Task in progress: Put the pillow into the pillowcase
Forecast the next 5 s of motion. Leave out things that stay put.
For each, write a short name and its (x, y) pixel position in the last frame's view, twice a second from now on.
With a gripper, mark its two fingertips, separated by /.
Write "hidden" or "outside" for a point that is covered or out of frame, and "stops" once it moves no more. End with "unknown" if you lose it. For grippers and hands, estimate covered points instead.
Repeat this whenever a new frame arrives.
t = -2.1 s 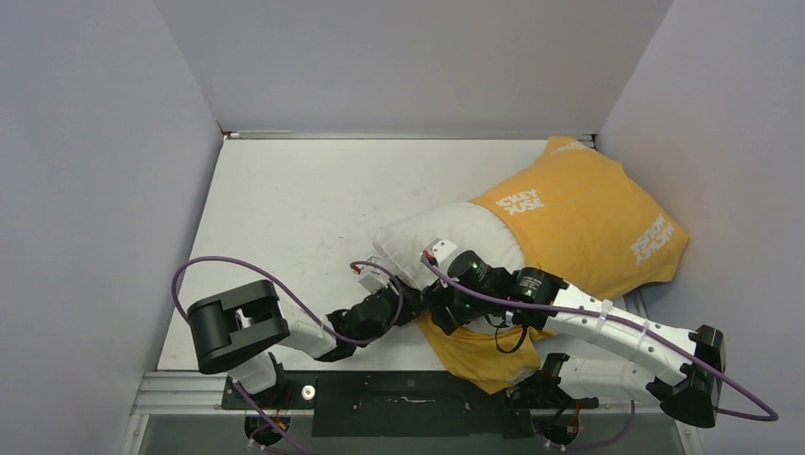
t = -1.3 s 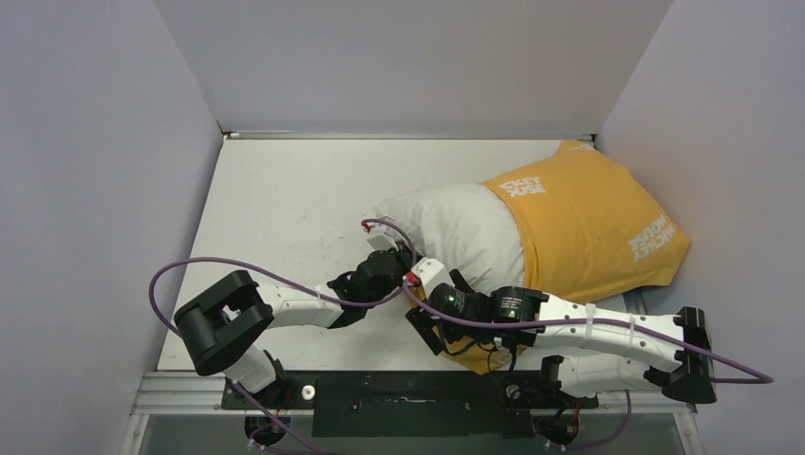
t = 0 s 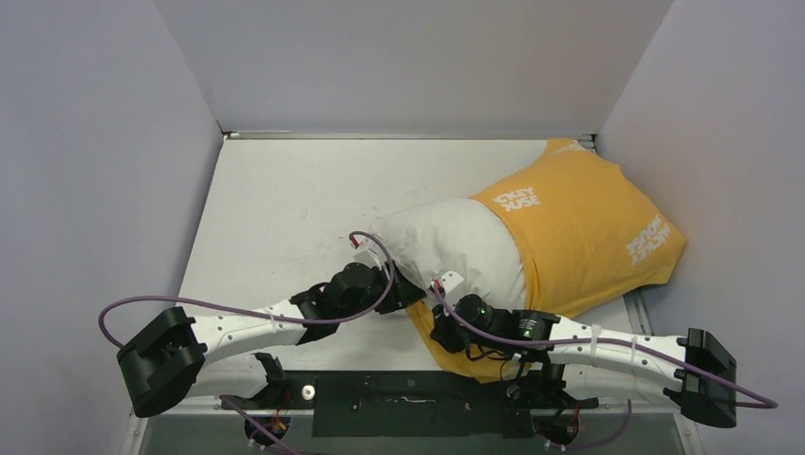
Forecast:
white pillow: (526, 235) (523, 238) (521, 239) (519, 239) (516, 242) (513, 248) (511, 254) (506, 261) (502, 268) (503, 274) (525, 277)
yellow pillowcase: (565, 245) (562, 248) (560, 249) (558, 250) (555, 252) (551, 256) (547, 260) (539, 272) (531, 284) (529, 296) (550, 302)
robot's left gripper: (412, 296)/(424, 293) (430, 326)/(445, 323) (440, 324)/(448, 321) (425, 314)/(440, 310) (415, 322)/(434, 319) (435, 322)/(441, 320) (424, 330)/(426, 329) (400, 326)/(402, 326) (374, 308)/(376, 307) (367, 291)/(369, 289) (357, 306)/(379, 298)
robot's right gripper: (431, 336)/(434, 334) (430, 337)/(433, 334) (433, 337)/(435, 335) (425, 328)/(427, 326) (424, 330)/(426, 327) (423, 332)/(425, 329) (398, 272)/(412, 255) (379, 253)/(382, 251) (408, 238)/(410, 237) (440, 225)/(443, 225) (433, 214)/(454, 205)

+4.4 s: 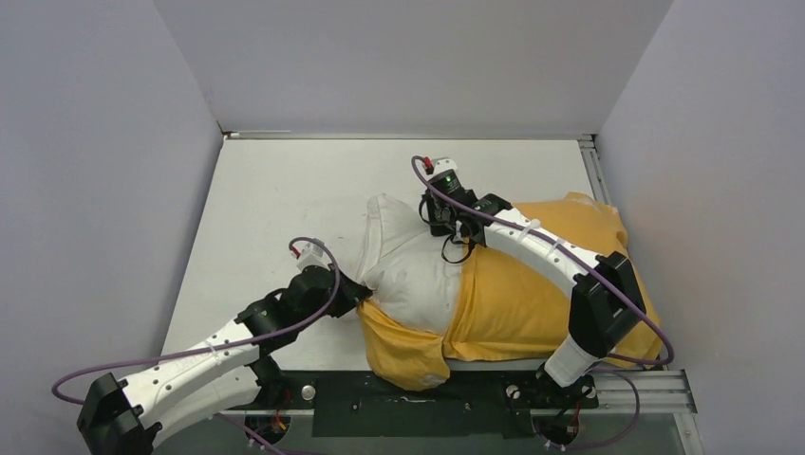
white pillow: (498, 274) (523, 276) (531, 278) (533, 278) (536, 279) (526, 277) (526, 281) (527, 282) (529, 283) stops
yellow pillowcase: (525, 294) (548, 302) (556, 303) (557, 303) (561, 302) (549, 296) (548, 298) (550, 298) (554, 298) stops
robot's left gripper: (365, 292)/(367, 291) (354, 305)/(376, 296) (367, 301)/(387, 291) (396, 297)/(412, 286) (401, 278)/(402, 277) (374, 274)/(375, 274) (350, 266)/(367, 263) (401, 304)/(411, 303) (405, 332)/(424, 325) (422, 323)/(424, 321) (412, 310)/(413, 310)
robot's right gripper: (436, 225)/(439, 225) (451, 215)/(470, 209) (380, 245)/(386, 239) (409, 253)/(412, 252) (427, 254)/(430, 253) (421, 262)/(424, 261) (411, 290)/(413, 289) (411, 291)/(414, 290) (414, 292)/(417, 291) (417, 291)/(420, 290) (417, 286)/(419, 285)

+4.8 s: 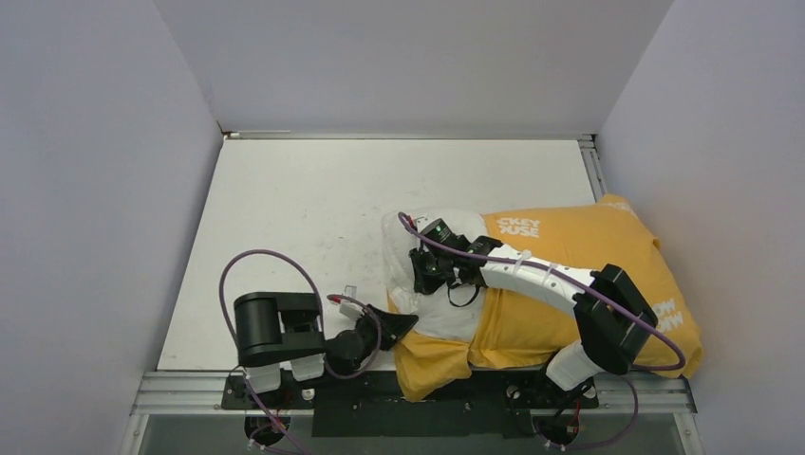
white pillow: (533, 285) (537, 285) (540, 284) (546, 283) (556, 281) (553, 277) (523, 257) (507, 240) (516, 238) (501, 261) (493, 254)
yellow pillowcase: (557, 298) (560, 298) (562, 299) (568, 299) (577, 299) (574, 295) (538, 271) (516, 248) (523, 245) (521, 271) (511, 263)
robot's left gripper: (416, 316)/(417, 315) (384, 303)/(385, 302) (355, 280)/(357, 279) (374, 295)/(396, 287) (410, 244)/(429, 237) (431, 231)/(432, 231) (404, 238)/(405, 238) (401, 256)/(403, 256) (406, 241)/(408, 240) (366, 248)/(394, 243) (391, 272)/(402, 271)
robot's right gripper: (418, 289)/(420, 288) (411, 280)/(413, 279) (432, 280)/(435, 280) (417, 279)/(443, 269) (460, 238)/(502, 233) (501, 237)/(546, 241) (456, 222)/(459, 221) (386, 235)/(388, 234) (387, 247)/(389, 246) (417, 249)/(420, 248) (406, 242)/(408, 241)

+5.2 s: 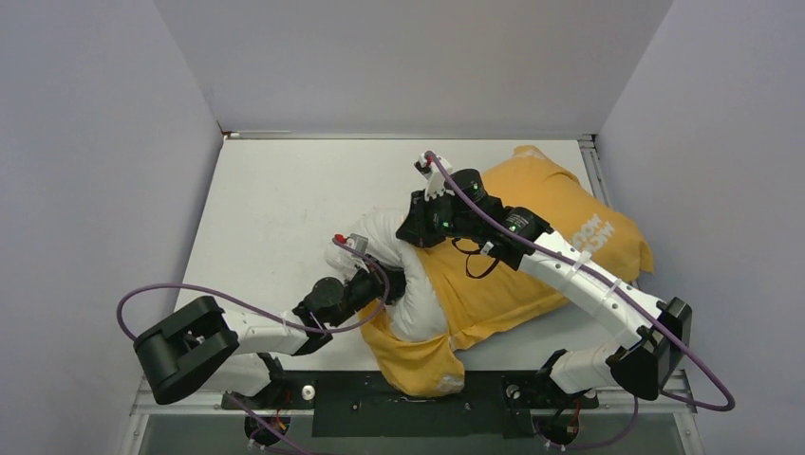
white pillow: (491, 251) (417, 198) (404, 186) stops
yellow pillowcase: (507, 260) (418, 193) (405, 181) stops
robot's left gripper: (419, 271)/(421, 272) (430, 237)/(431, 238) (423, 217)/(424, 217) (430, 213)/(432, 213) (429, 214)/(431, 214) (429, 213)/(430, 214) (428, 213)/(430, 213) (428, 214)/(430, 214) (427, 199)/(429, 199) (408, 215)/(433, 222) (324, 256)/(354, 258)
robot's right gripper: (395, 235)/(397, 234) (384, 231)/(386, 230) (390, 267)/(423, 246) (423, 262)/(438, 257) (447, 284)/(451, 283) (441, 272)/(458, 271) (436, 267)/(449, 270) (444, 262)/(446, 263) (443, 257)/(445, 256) (434, 252)/(435, 252) (432, 258)/(433, 257)

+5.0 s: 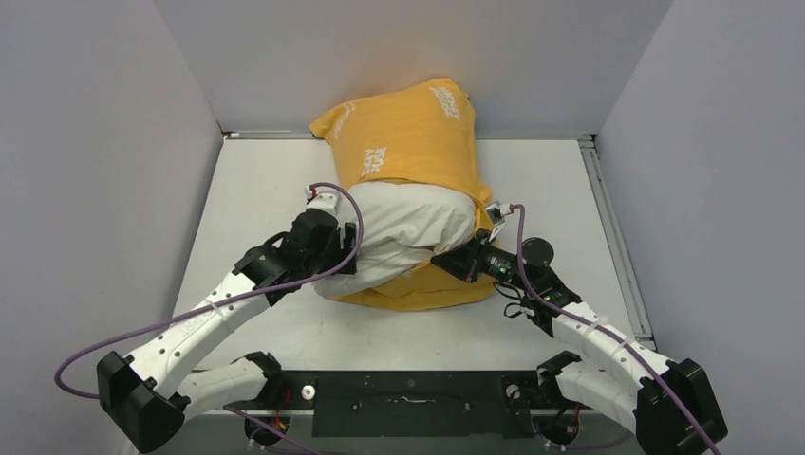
robot's left gripper: (323, 255)/(354, 257) (360, 273)/(363, 273) (360, 264)/(362, 265) (363, 258)/(366, 258) stops
robot's right gripper: (432, 257)/(433, 257) (449, 274)/(466, 265) (414, 288)/(422, 285) (440, 275)/(456, 276) (445, 274)/(446, 275) (453, 279)/(466, 283) (432, 273)/(438, 275) (437, 277)/(445, 280) (421, 268)/(428, 267) (435, 274)/(441, 275) (437, 273)/(442, 275)

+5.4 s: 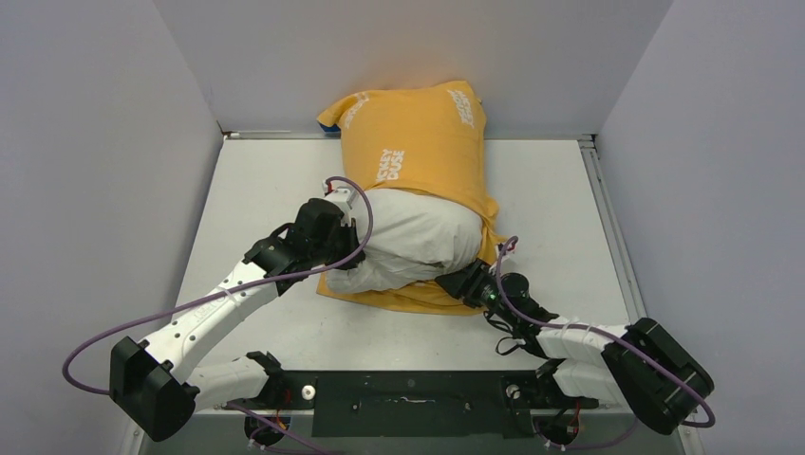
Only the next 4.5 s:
white pillow: (410, 187) (409, 186) (408, 186) (408, 189) (421, 186) (437, 181) (450, 177) stops
yellow pillowcase: (414, 181) (413, 180) (412, 179) (411, 179) (421, 179) (433, 177) (443, 176) stops
robot's left gripper: (360, 254)/(363, 255) (358, 253)/(361, 253) (354, 252)/(361, 253) (310, 265)/(350, 268) (401, 231)/(403, 231) (463, 189)/(465, 190) (474, 213)/(477, 214) (459, 227)/(462, 228) (453, 230)/(456, 231) (445, 229)/(447, 230)
robot's right gripper: (438, 277)/(447, 282) (430, 272)/(440, 278) (429, 265)/(431, 265) (434, 264)/(436, 264) (437, 268)/(440, 267) (438, 273)/(439, 272) (436, 295)/(437, 294) (448, 287)/(453, 282) (432, 280)/(448, 273) (418, 275)/(442, 262)

